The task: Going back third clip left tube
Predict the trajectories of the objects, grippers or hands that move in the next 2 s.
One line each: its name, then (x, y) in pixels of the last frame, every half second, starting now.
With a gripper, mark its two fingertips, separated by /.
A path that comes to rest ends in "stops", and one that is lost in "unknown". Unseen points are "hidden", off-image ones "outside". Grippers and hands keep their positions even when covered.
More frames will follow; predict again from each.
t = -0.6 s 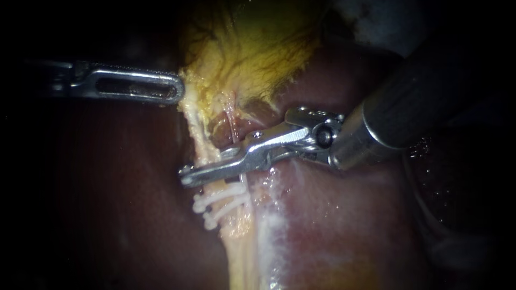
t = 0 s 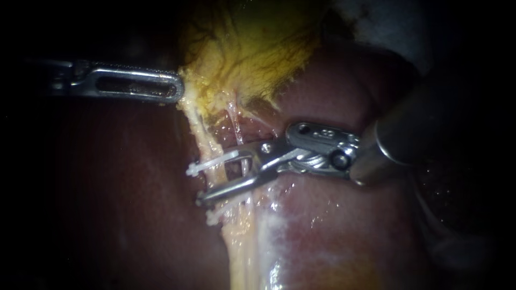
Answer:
white surgical clip: (211, 163) (211, 163) (214, 164) (223, 166) (231, 168)
yellow-green gallbladder with tubes: (244, 64) (244, 64) (247, 66) (253, 67) (259, 66)
left gripper: (182, 84)/(181, 92) (181, 84)/(181, 92) (186, 85)/(185, 93) (201, 89)/(200, 97) (217, 92)/(216, 100)
right gripper: (199, 164)/(198, 201) (265, 139)/(268, 191) (305, 138)/(309, 194) (316, 140)/(319, 197) (318, 140)/(321, 197)

